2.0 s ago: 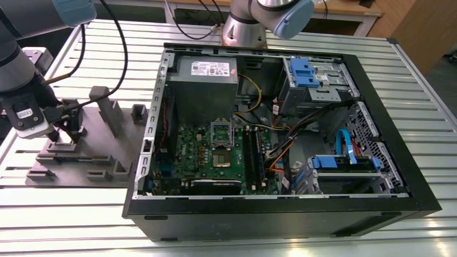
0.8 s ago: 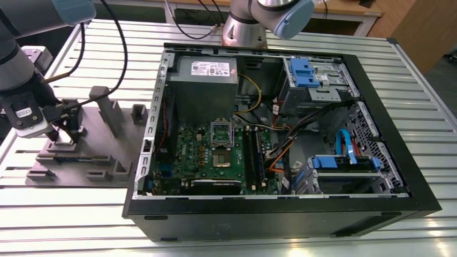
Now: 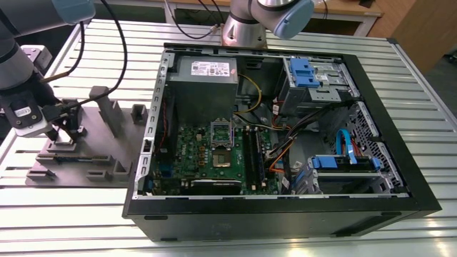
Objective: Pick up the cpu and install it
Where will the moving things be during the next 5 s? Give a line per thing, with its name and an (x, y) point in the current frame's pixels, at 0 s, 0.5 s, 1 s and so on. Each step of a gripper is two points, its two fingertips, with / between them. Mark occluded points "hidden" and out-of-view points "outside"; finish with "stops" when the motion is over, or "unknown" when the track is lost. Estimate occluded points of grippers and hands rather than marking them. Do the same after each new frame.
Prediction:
small square silver CPU: (64, 138) (63, 138) (63, 137) (62, 136) (61, 135) (59, 132) (58, 131) stops
gripper: (77, 143)/(59, 144) (76, 142)/(58, 143) (76, 142)/(58, 143) (76, 142)/(58, 142) (75, 140)/(56, 141) (73, 138)/(54, 138) (72, 136)/(53, 137) stops

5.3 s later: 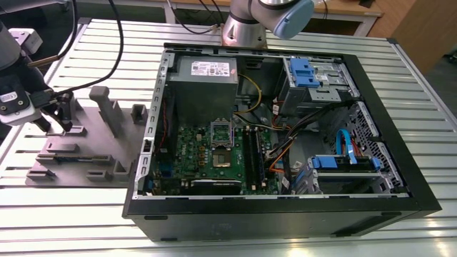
small square silver CPU: (56, 129) (54, 127) (51, 124) (48, 120) (47, 119) (46, 119) (46, 119) (46, 119) (45, 118) stops
gripper: (70, 135)/(51, 136) (69, 133)/(50, 134) (66, 129)/(46, 130) (63, 126)/(43, 127) (62, 125)/(42, 126) (62, 125)/(42, 125) (62, 125)/(42, 125) (62, 125)/(41, 125) (60, 123)/(40, 124) stops

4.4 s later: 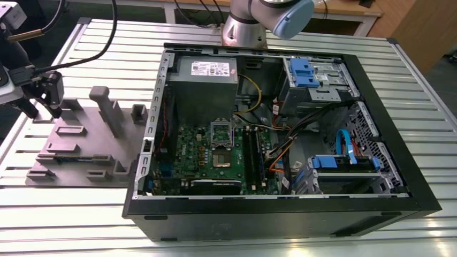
small square silver CPU: (44, 116) (43, 115) (43, 115) (42, 114) (41, 112) (38, 109) (33, 103) (28, 98) (24, 93) stops
gripper: (59, 122)/(39, 122) (58, 121)/(38, 122) (58, 121)/(38, 122) (57, 120)/(37, 120) (57, 119)/(36, 120) (54, 116)/(33, 116) (50, 111)/(28, 112) (45, 105)/(22, 105) (40, 99)/(17, 100) stops

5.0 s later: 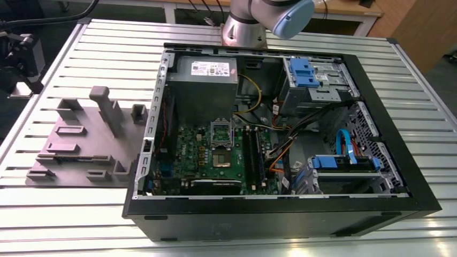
small square silver CPU: (22, 91) (23, 91) (24, 90) (27, 90) (29, 89) (31, 89) (34, 89) (38, 89) (41, 89) stops
gripper: (39, 98)/(15, 98) (39, 98)/(16, 98) (42, 98)/(19, 98) (48, 97)/(25, 98) (48, 97)/(25, 98) (46, 95)/(23, 95) (46, 94)/(23, 95) (49, 94)/(26, 95) (56, 94)/(33, 95) (61, 94)/(38, 95) (59, 92)/(36, 92)

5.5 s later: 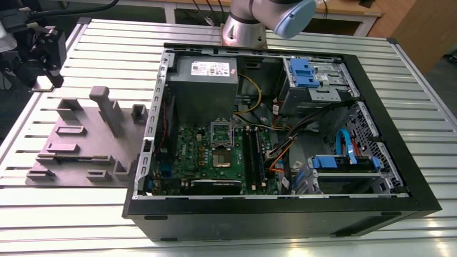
small square silver CPU: (43, 85) (46, 85) (52, 85) (61, 85) (71, 86) (73, 85) (75, 85) (77, 85) (80, 84) (87, 84) (95, 85)
gripper: (59, 91)/(36, 92) (61, 91)/(38, 92) (68, 91)/(45, 92) (78, 91)/(55, 92) (88, 91)/(64, 92) (95, 91)/(72, 92) (96, 91)/(73, 92) (96, 90)/(72, 91) (96, 90)/(72, 90) (97, 90)/(73, 90) (102, 90)/(79, 90)

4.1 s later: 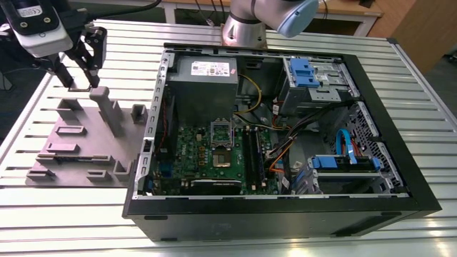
small square silver CPU: (80, 84) (88, 84) (97, 85) (105, 85) (113, 85) (123, 85) (133, 86) (143, 86) (152, 86) (159, 86) (167, 86)
gripper: (96, 90)/(72, 90) (97, 90)/(74, 90) (103, 90)/(80, 90) (114, 90)/(91, 91) (127, 90)/(104, 91) (139, 90)/(116, 91) (151, 90)/(128, 91) (161, 90)/(139, 91) (164, 90)/(142, 91) (165, 90)/(143, 91) (174, 91)/(152, 91)

